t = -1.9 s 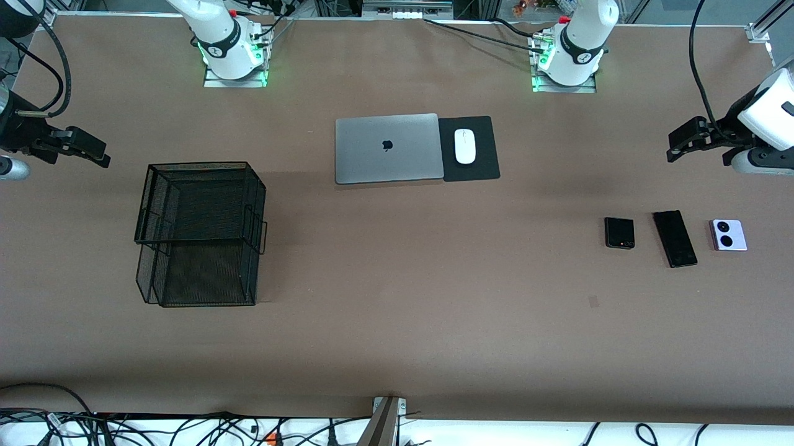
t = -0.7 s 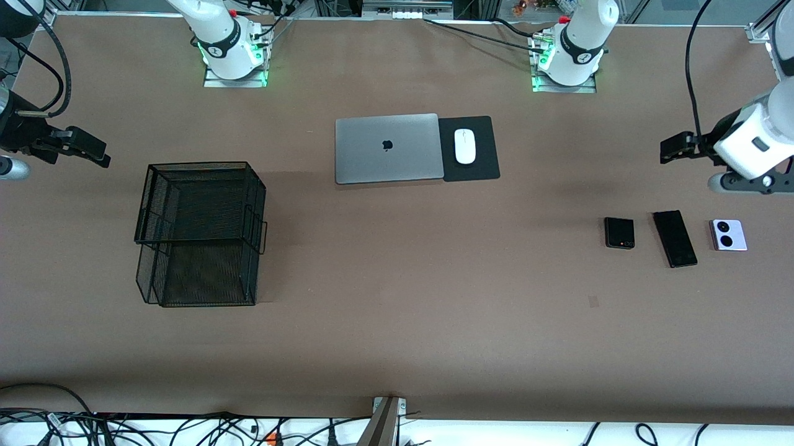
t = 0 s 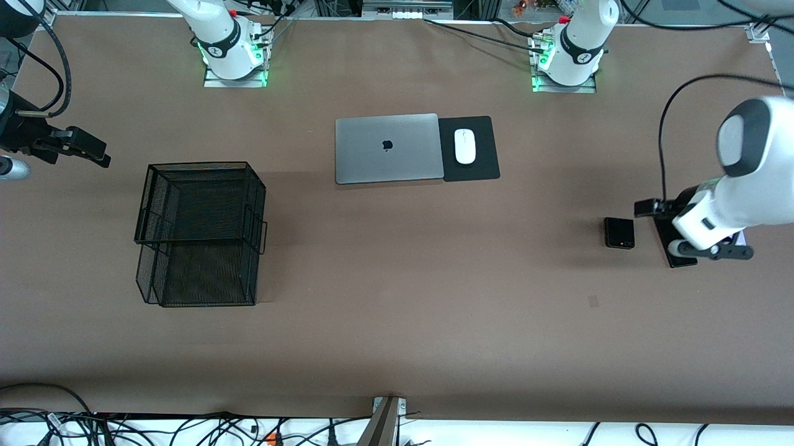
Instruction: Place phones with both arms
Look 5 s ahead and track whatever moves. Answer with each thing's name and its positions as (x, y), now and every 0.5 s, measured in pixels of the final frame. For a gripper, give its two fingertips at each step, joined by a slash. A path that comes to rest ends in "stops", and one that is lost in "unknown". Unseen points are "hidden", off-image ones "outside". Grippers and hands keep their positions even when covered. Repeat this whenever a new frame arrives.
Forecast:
small square black folded phone: (619, 233) (619, 233) (619, 233) (619, 233) (619, 235) (609, 239) hidden hidden hidden hidden (407, 225)
robot's left gripper: (637, 214)/(678, 216) (616, 236)/(653, 240) (608, 237)/(640, 240) (605, 236)/(636, 239) (606, 237)/(632, 240) (593, 240)/(620, 247) (520, 233)/(549, 243) (404, 209)/(431, 215) (388, 218)/(414, 223) (391, 224)/(419, 229) (403, 233)/(438, 235)
robot's right gripper: (58, 160)/(106, 164) (58, 160)/(106, 164) (58, 160)/(106, 164) (58, 160)/(106, 164) (58, 160)/(106, 164) (58, 160)/(106, 164) (58, 160)/(106, 164) (59, 160)/(106, 164) (60, 161)/(108, 164) (68, 164)/(116, 166) (80, 168)/(127, 170)

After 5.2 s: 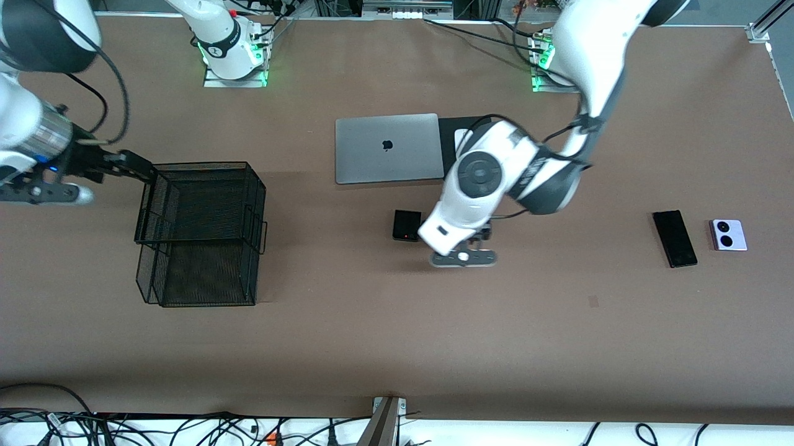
robot's left gripper: (431, 240)/(468, 239) (526, 257)/(569, 252) (611, 256)/(657, 254) (676, 256)/(720, 251) (692, 255)/(729, 252) (688, 253)/(724, 251) (677, 244)/(708, 239) (665, 244)/(694, 237) (658, 245)/(686, 238) (661, 243)/(685, 239) (667, 246)/(693, 243)
robot's right gripper: (104, 180)/(150, 181) (210, 202)/(251, 208) (310, 209)/(348, 219) (372, 205)/(407, 213) (383, 211)/(417, 217) (391, 217)/(423, 223) (391, 221)/(422, 227) (390, 221)/(421, 227) (392, 220)/(422, 225) (395, 221)/(421, 225) (391, 214)/(418, 220)

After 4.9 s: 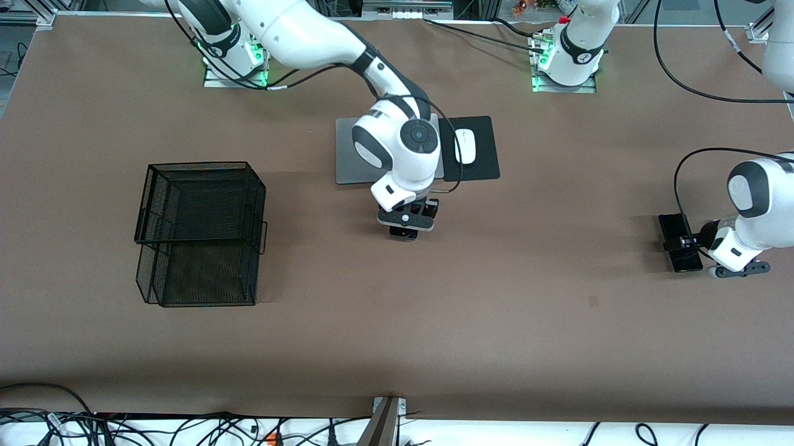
small square black folded phone: (404, 224) (365, 218) (257, 211) (183, 206) (171, 210) stops
long black smartphone: (680, 243) (664, 237) (583, 231) (490, 235) (440, 239) (429, 241) stops
robot's left gripper: (666, 247)/(691, 243) (660, 239)/(689, 239) (566, 230)/(598, 237) (471, 235)/(501, 239) (427, 241)/(454, 240) (411, 245)/(438, 241) (420, 252)/(451, 247) (489, 250)/(523, 241) (569, 247)/(607, 240) (642, 252)/(684, 242) (696, 254)/(741, 252)
robot's right gripper: (392, 217)/(418, 221) (358, 207)/(390, 211) (241, 208)/(277, 208) (149, 198)/(182, 194) (160, 204)/(189, 202) (151, 208)/(185, 208) (135, 209)/(174, 208) (168, 204)/(210, 205) (274, 199)/(313, 209) (360, 207)/(397, 215) (401, 210)/(437, 205)

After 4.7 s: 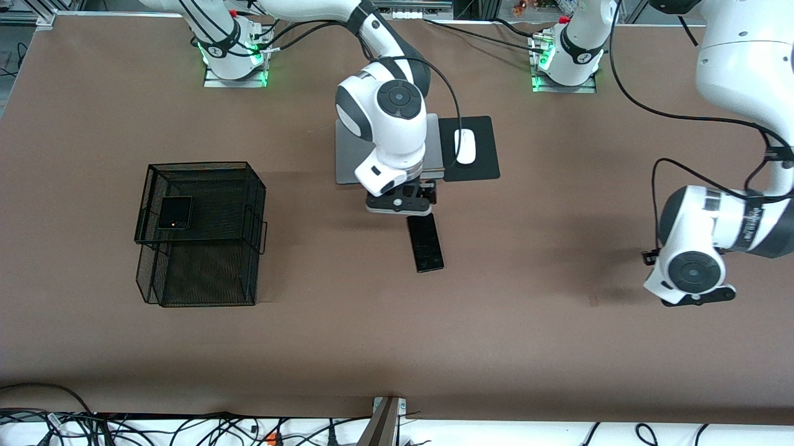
long black smartphone: (424, 243) (424, 243) (424, 243) (424, 243) (424, 243) (426, 243) (425, 242) (398, 238) (339, 228) (279, 219) (222, 208)
lavender folded phone with two black circles: hidden (728, 234) (728, 234) (728, 234) (728, 234) (728, 234) (728, 233) (690, 232) (603, 229) (516, 226) (437, 221)
robot's left gripper: (659, 252)/(702, 244) (715, 251)/(757, 251) (717, 241)/(753, 243) (714, 242)/(749, 244) (714, 237)/(748, 238) (713, 236)/(742, 238) (710, 235)/(739, 237) (702, 230)/(734, 233) (621, 227)/(648, 232) (509, 227)/(536, 230) (415, 221)/(442, 224)
robot's right gripper: (383, 207)/(420, 210) (406, 214)/(441, 205) (408, 229)/(440, 220) (407, 236)/(439, 228) (408, 240)/(438, 232) (412, 241)/(437, 235) (412, 241)/(437, 235) (405, 238)/(432, 233) (385, 223)/(415, 218) (279, 214)/(314, 209) (192, 198)/(226, 195)

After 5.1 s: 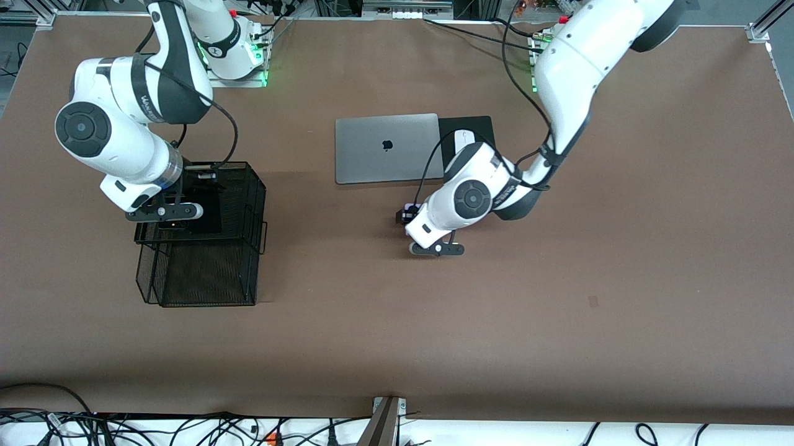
robot's left gripper: (404, 221)/(431, 222) (396, 230)/(426, 230) (432, 250)/(465, 245) (539, 257)/(579, 255) (597, 218)/(646, 217) (635, 186)/(686, 187) (668, 174)/(721, 173) (659, 161)/(710, 161) (654, 161)/(705, 161) (659, 157)/(711, 157) (650, 152)/(701, 154)
robot's right gripper: (186, 192)/(219, 190) (192, 188)/(223, 188) (201, 192)/(230, 193) (204, 193)/(234, 195) (197, 193)/(233, 194) (204, 190)/(245, 194) (306, 185)/(345, 195) (373, 193)/(407, 207) (389, 202)/(421, 215) (392, 212)/(424, 219) (393, 222)/(425, 226)

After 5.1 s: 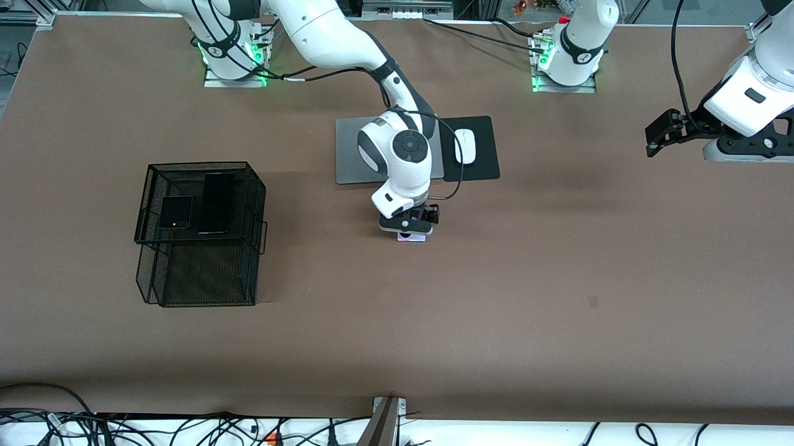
lavender folded phone with two black circles: (411, 225) (411, 225) (409, 224) (373, 223) (297, 223) (221, 223) (167, 252) (189, 275) (198, 281) stops
robot's right gripper: (393, 223)/(425, 227) (394, 226)/(425, 230) (397, 228)/(423, 231) (388, 212)/(418, 217) (320, 202)/(356, 203) (197, 222)/(235, 216) (150, 254)/(185, 249) (174, 277)/(205, 275) (181, 284)/(213, 282) (173, 277)/(208, 275) (149, 251)/(190, 246)

